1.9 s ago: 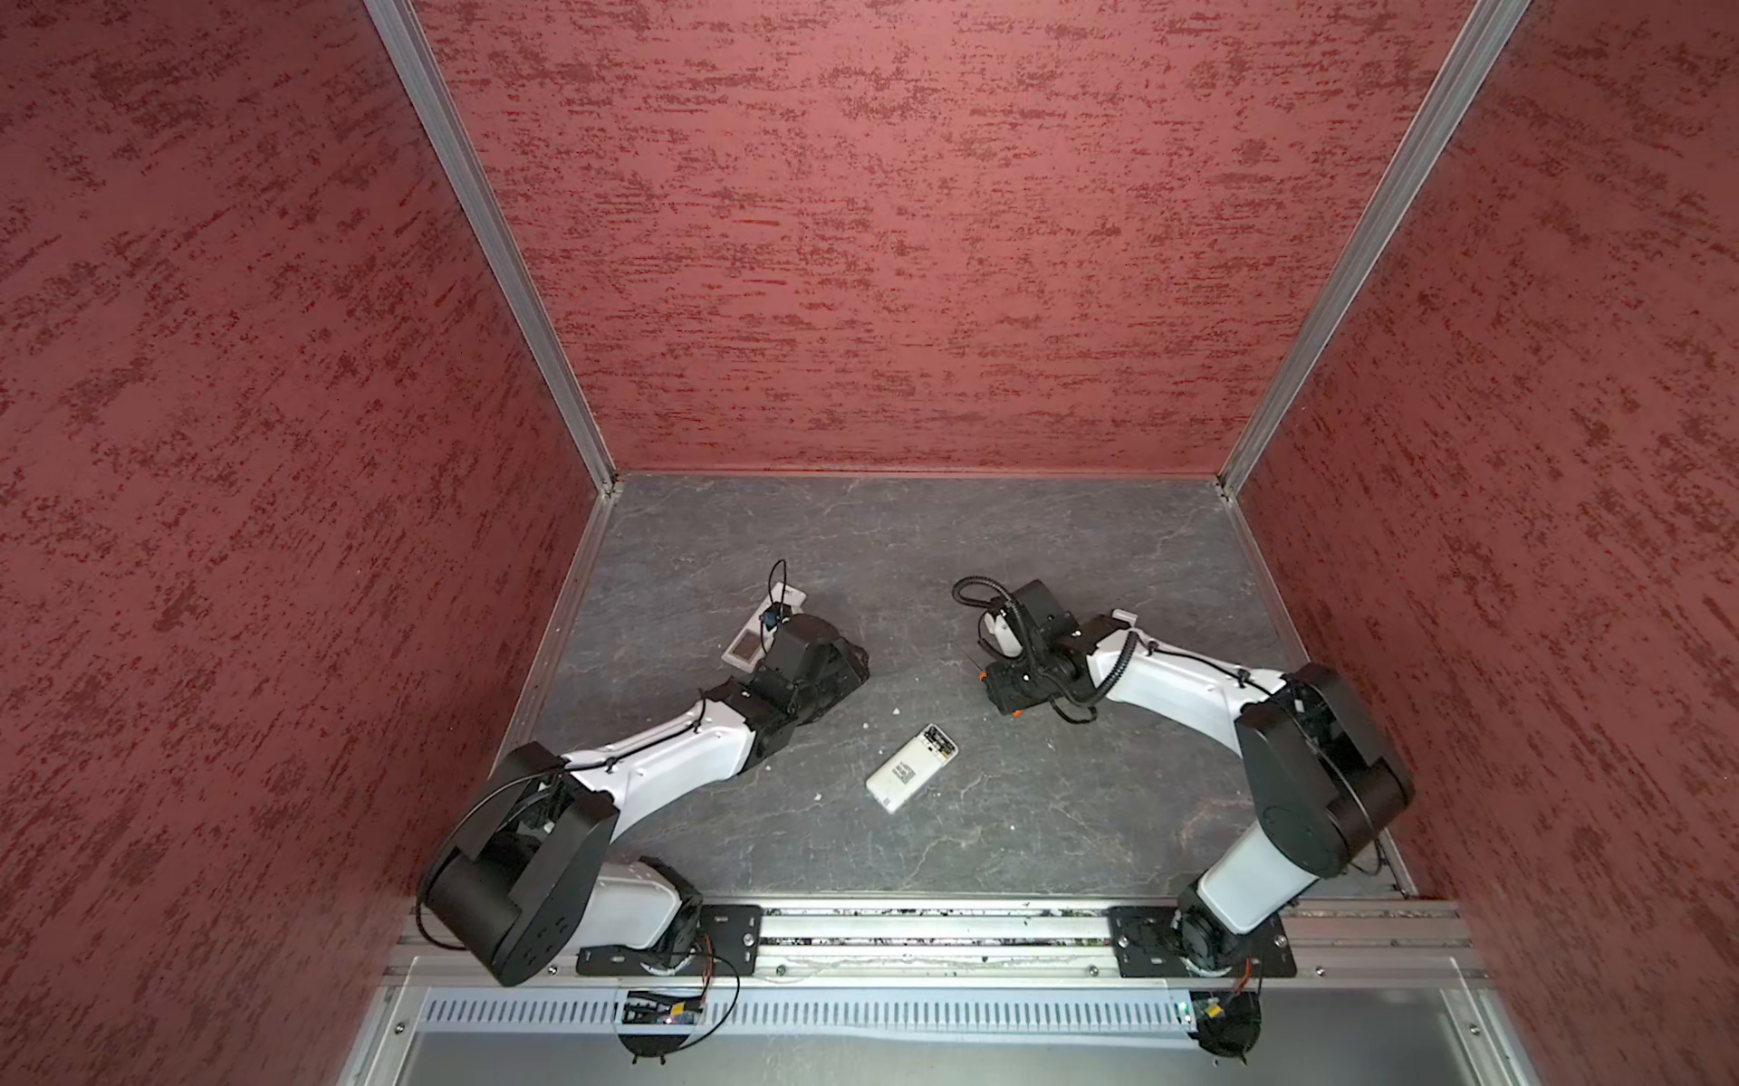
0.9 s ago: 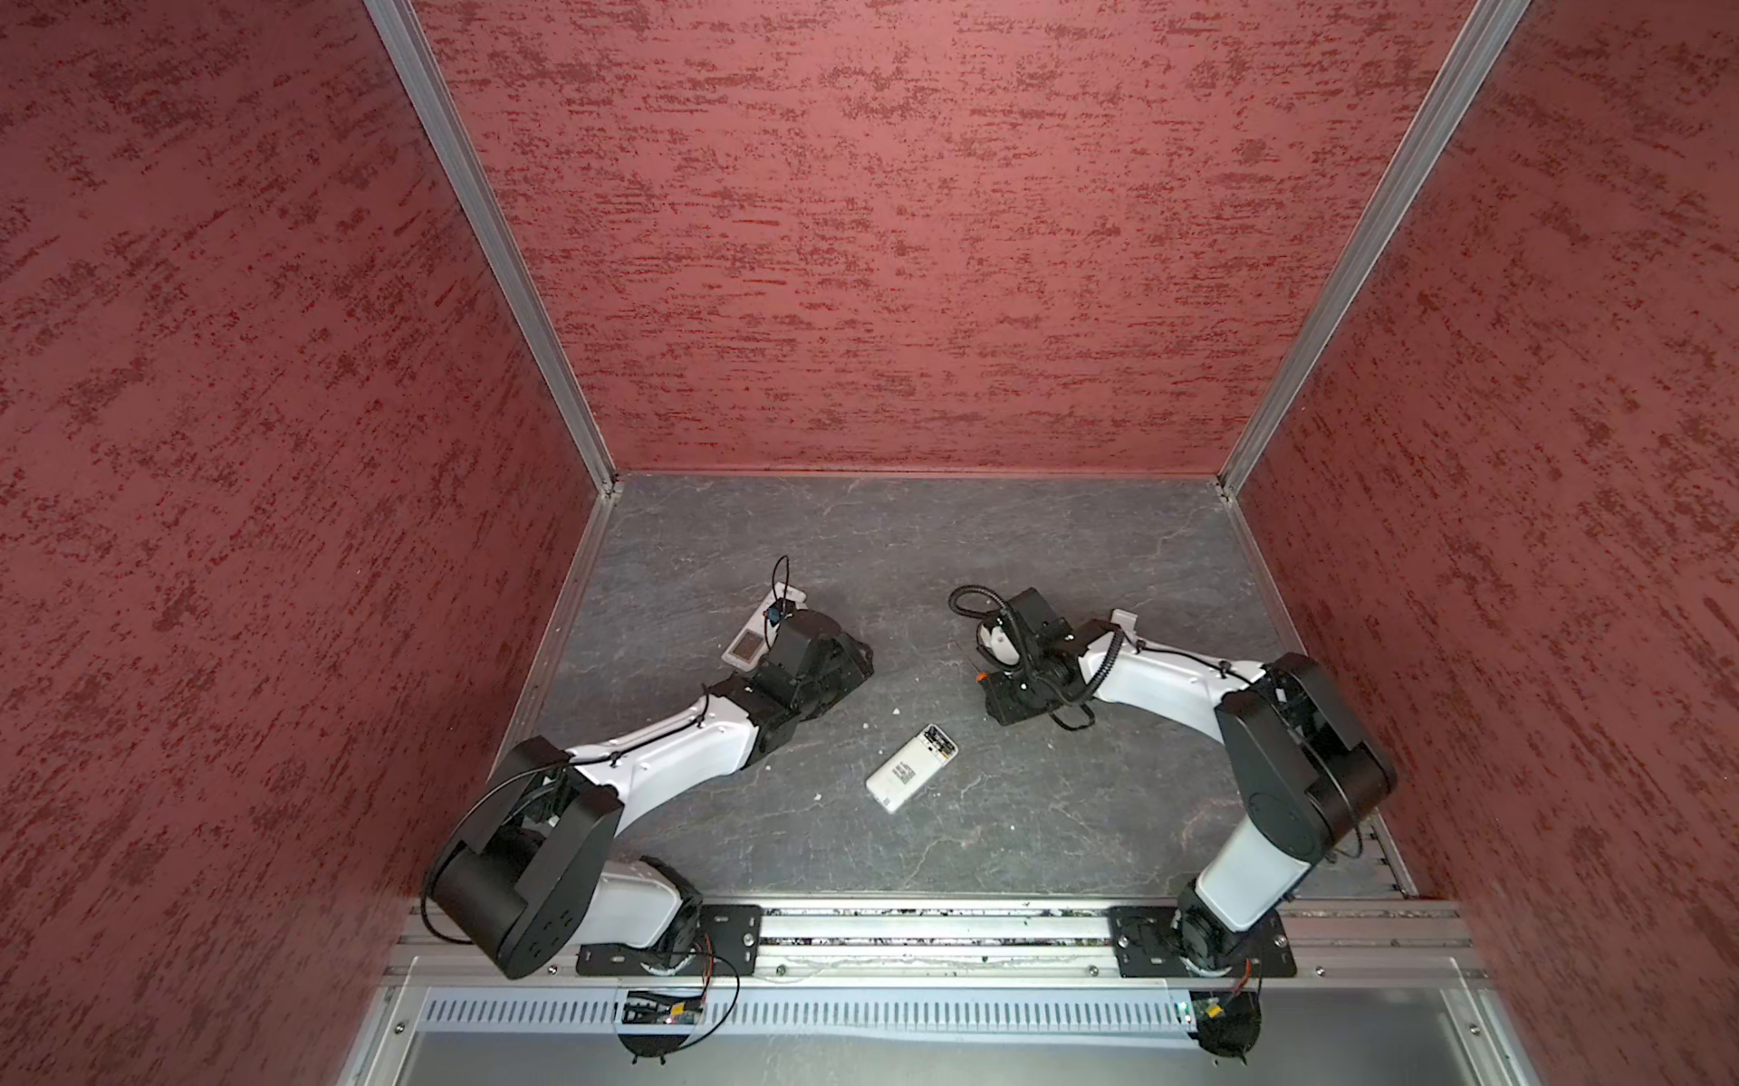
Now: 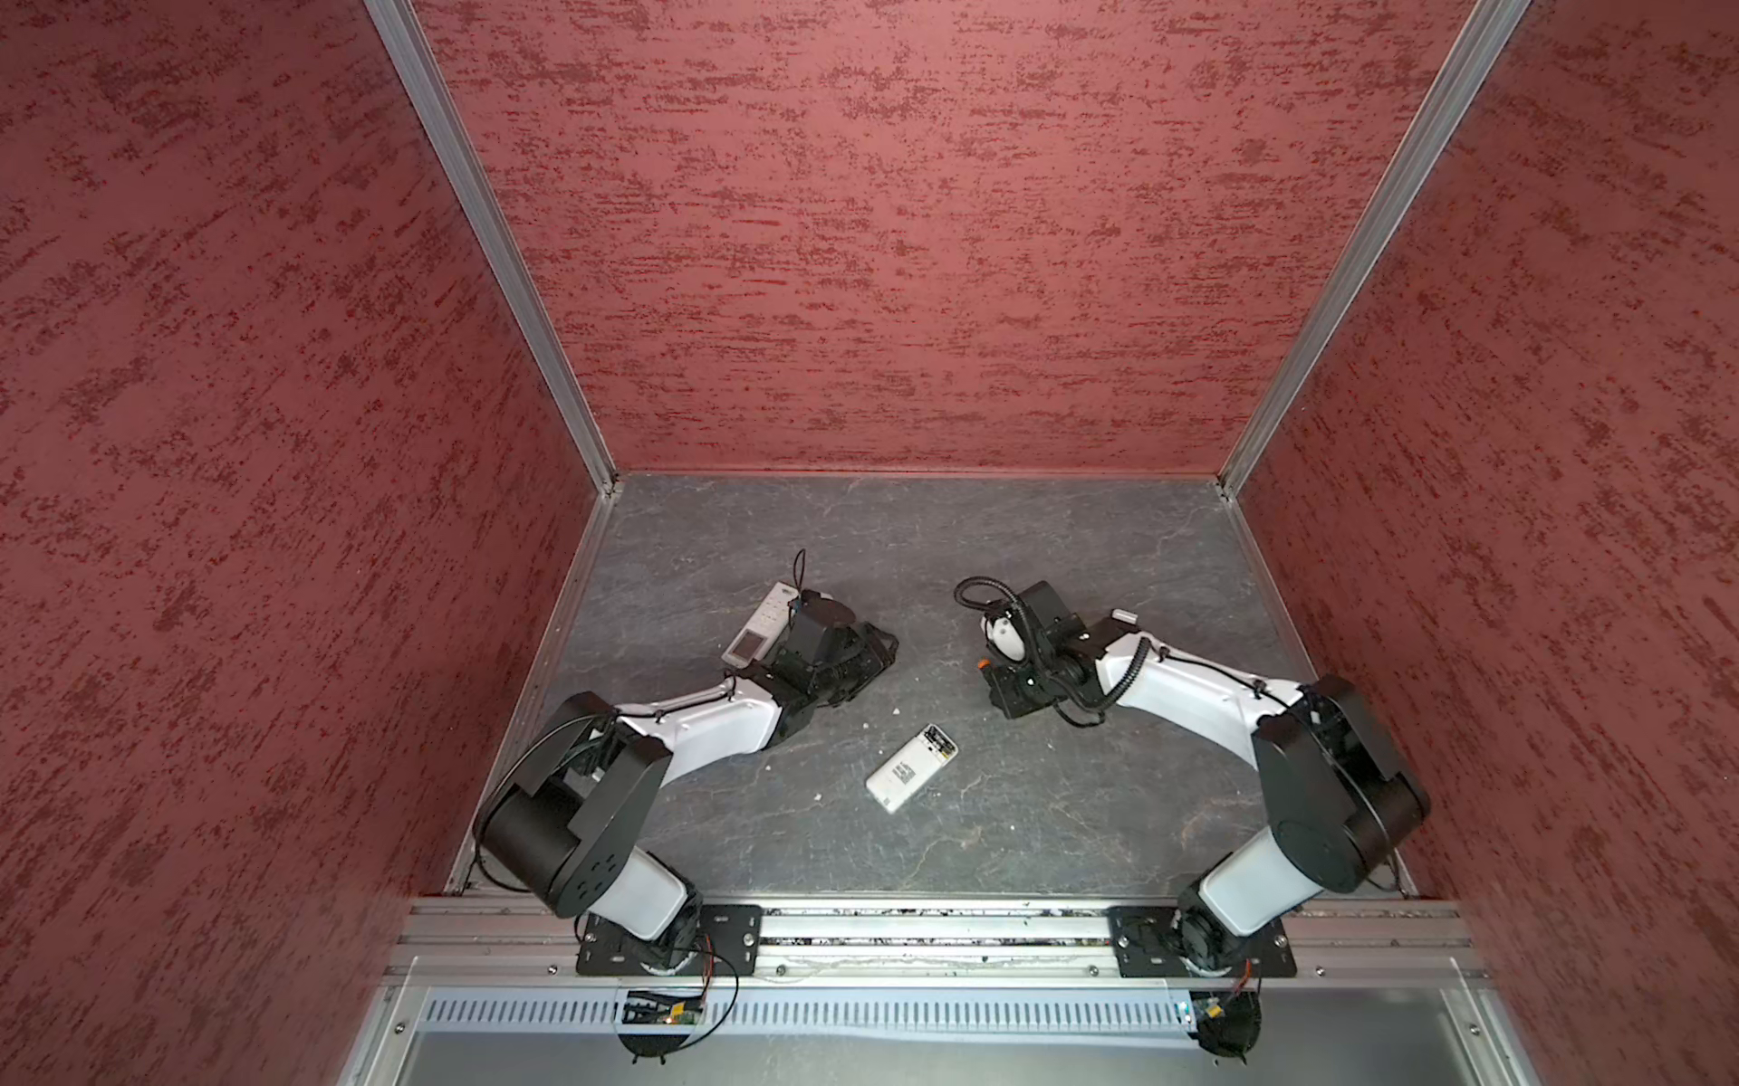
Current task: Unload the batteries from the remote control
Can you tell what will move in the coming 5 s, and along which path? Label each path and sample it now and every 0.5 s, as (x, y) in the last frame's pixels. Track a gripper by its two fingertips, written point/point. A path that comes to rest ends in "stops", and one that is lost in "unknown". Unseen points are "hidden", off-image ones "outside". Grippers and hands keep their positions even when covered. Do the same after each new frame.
orange and black screwdriver: (989, 676) (970, 671) (965, 665) (965, 666) (964, 652) (960, 620) (961, 612) (962, 608) (962, 609) (968, 616) (987, 646)
robot's left gripper: (873, 660)/(896, 640) (891, 645)/(911, 625) (930, 652)/(950, 636) (957, 637)/(962, 633) (953, 620)/(957, 615) (949, 584)/(951, 580) (957, 576)/(960, 572) (960, 573)/(963, 569) (958, 575)/(960, 570) (914, 573)/(924, 555) (850, 590)/(864, 570)
robot's right gripper: (994, 700)/(1008, 695) (977, 696)/(990, 690) (968, 691)/(979, 686) (959, 686)/(970, 681) (955, 674)/(983, 666) (955, 617)/(975, 628) (948, 600)/(957, 610) (951, 597)/(958, 605) (951, 598)/(956, 603) (960, 613)/(967, 617) (986, 656)/(996, 656)

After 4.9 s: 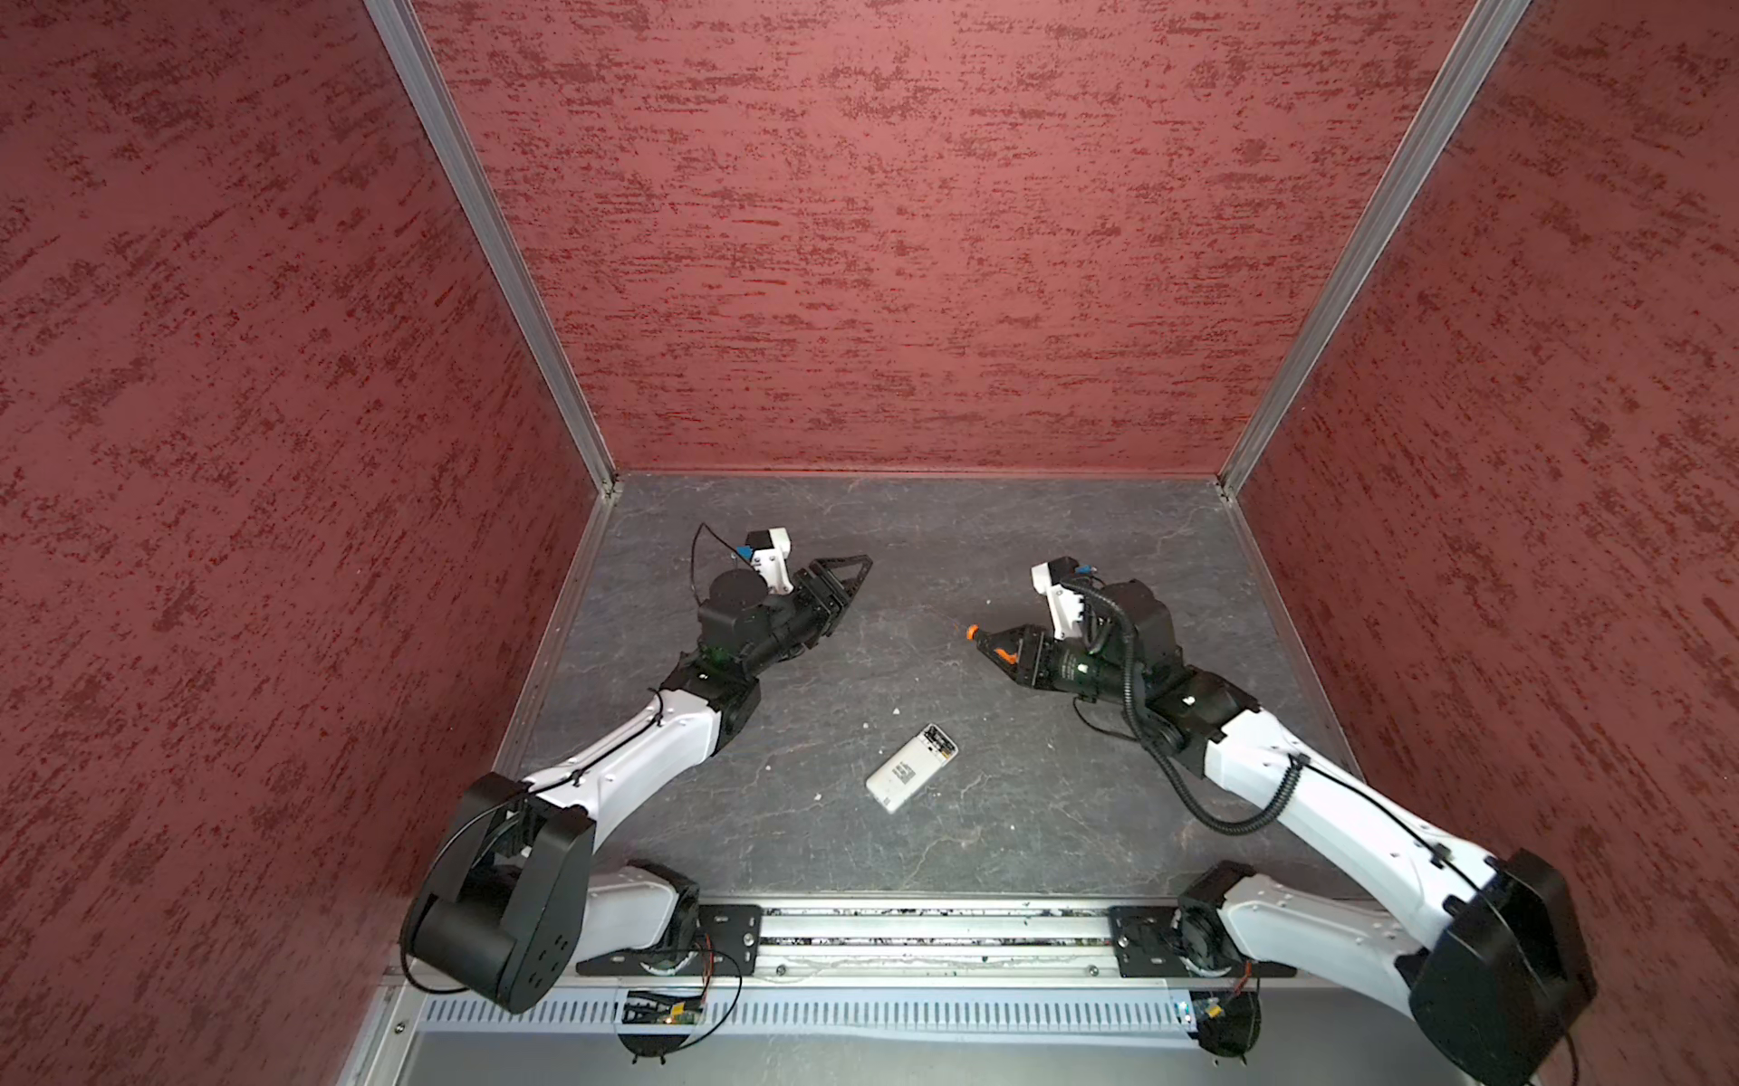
orange and black screwdriver: (984, 638) (1001, 676) (1019, 714) (1033, 744) (1031, 742) (1018, 742) (1002, 745) stops
robot's left gripper: (856, 580)/(869, 561) (854, 650)/(875, 628) (880, 736)/(933, 737) (868, 761)/(920, 787) (889, 773)/(919, 793) stops
robot's right gripper: (981, 643)/(989, 645) (996, 716)/(1007, 714) (1029, 748)/(1041, 748) (1032, 748)/(1044, 749) (1030, 745)/(1042, 746) (1016, 748)/(1027, 749) (995, 744)/(1006, 746) stops

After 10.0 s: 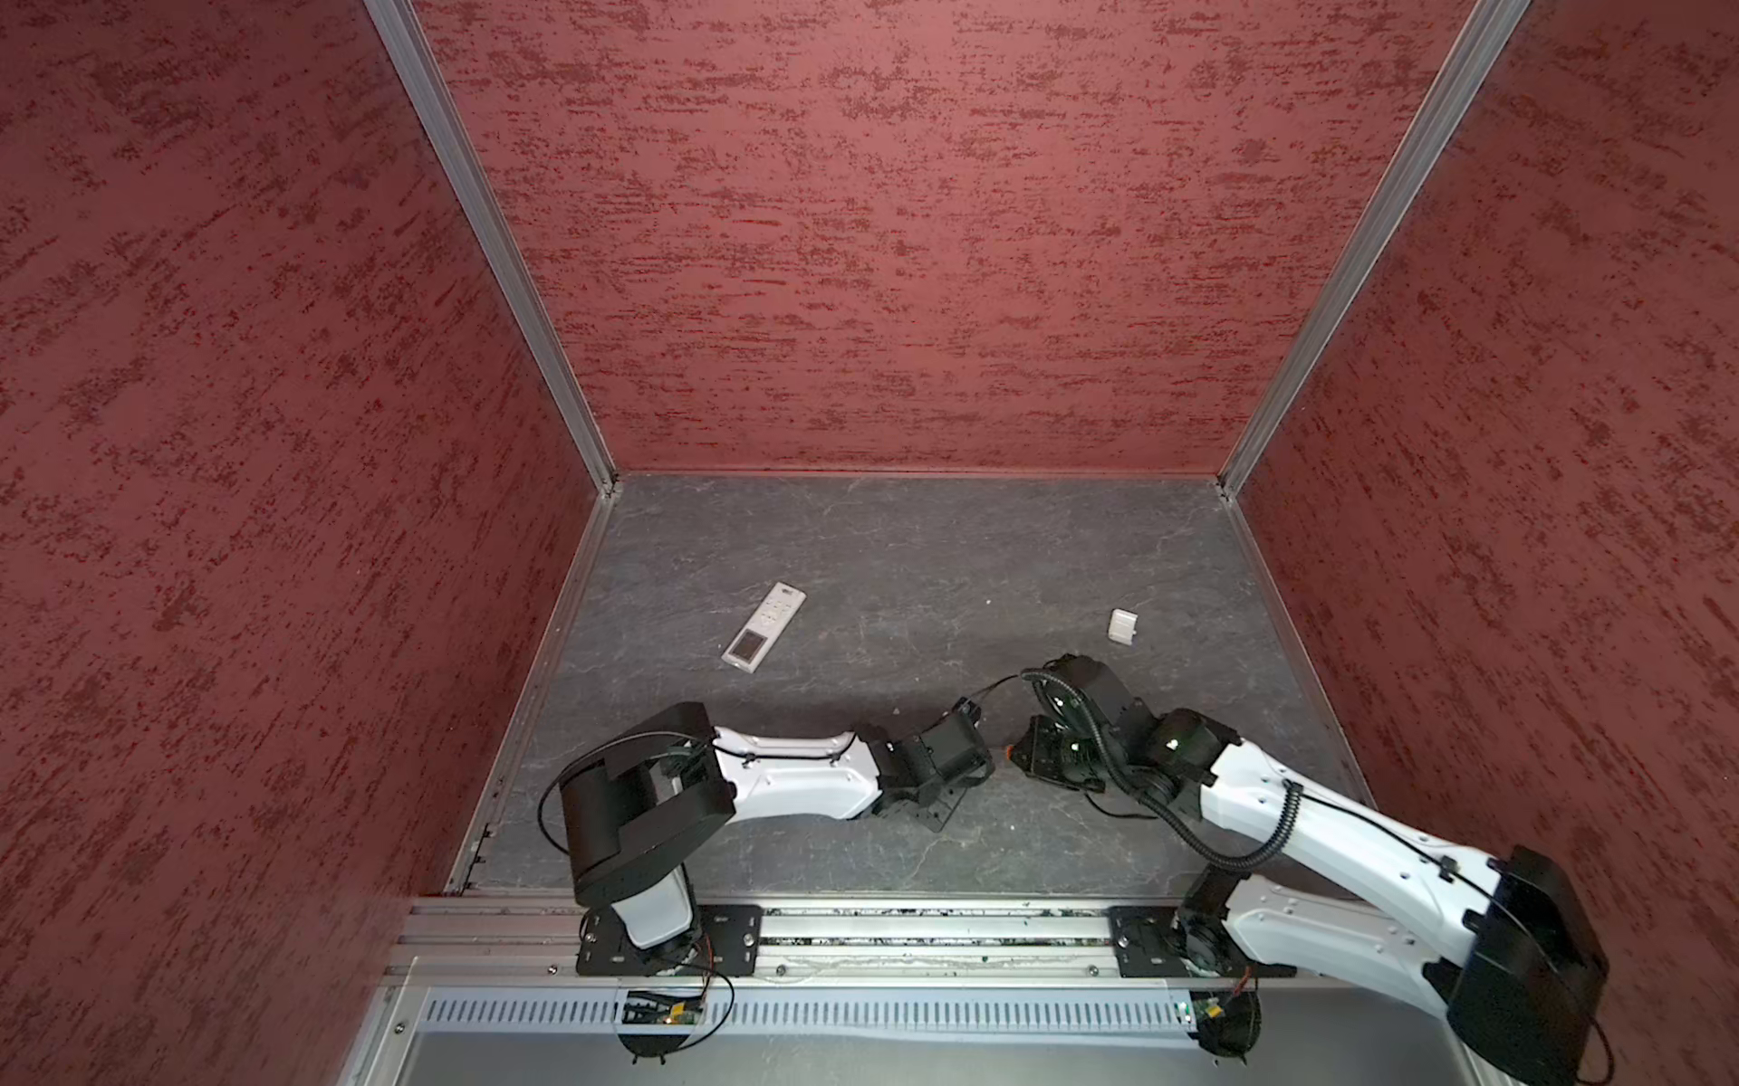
orange and black screwdriver: (1019, 755) (1019, 752) (1019, 752) (1019, 750) (1017, 749) (1016, 749) (1008, 731) (999, 715) (999, 712) (1007, 706) (1018, 703)
robot's left gripper: (923, 776)/(951, 800) (922, 776)/(951, 800) (922, 777)/(950, 801) (922, 777)/(950, 801) (921, 778)/(950, 801) (921, 778)/(950, 801) (922, 778)/(950, 801) (922, 778)/(950, 801) (922, 777)/(950, 800) (894, 782)/(939, 812) (867, 790)/(918, 806)
robot's right gripper: (1011, 757)/(1022, 760) (1010, 756)/(1021, 759) (1010, 755)/(1021, 759) (1010, 755)/(1021, 759) (1009, 753)/(1020, 757) (1009, 752)/(1020, 755) (997, 731)/(1008, 734) (991, 721)/(1001, 724) (990, 714)/(1000, 717) (1004, 711)/(1014, 714) (1011, 697)/(1021, 700)

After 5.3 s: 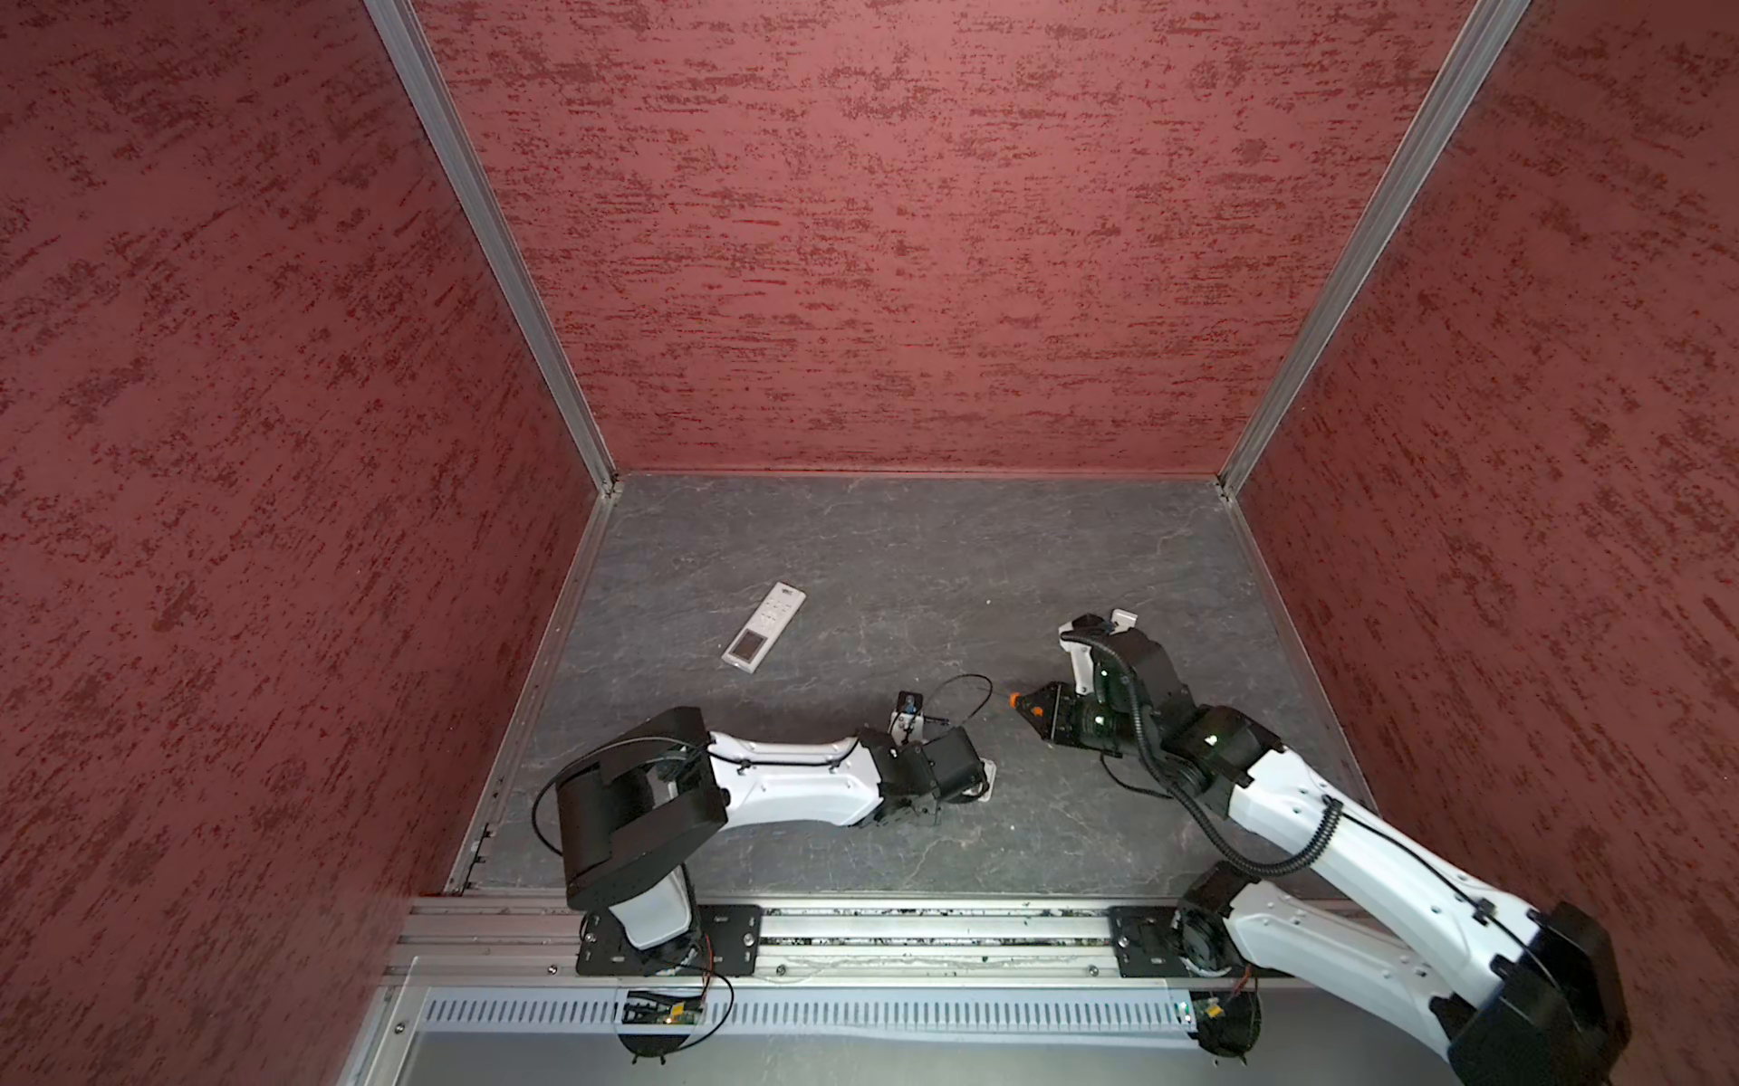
orange and black screwdriver: (1024, 706) (1041, 752) (1045, 782) (1039, 797) (1029, 791) (1017, 784) (1004, 775) stops
white remote with open battery compartment: (945, 774) (947, 772) (948, 770) (948, 768) (944, 765) (936, 762) (922, 757) stops
robot's left gripper: (873, 781)/(925, 792) (866, 788)/(919, 794) (864, 755)/(917, 751) (876, 752)/(927, 747) (877, 754)/(927, 749) (869, 760)/(919, 754) (860, 760)/(908, 752) stops
robot's right gripper: (1019, 706)/(1029, 708) (1040, 760)/(1050, 761) (1038, 799)/(1048, 799) (1033, 804)/(1044, 805) (1024, 794)/(1034, 796) (1013, 789)/(1023, 790) (997, 778)/(1006, 779) stops

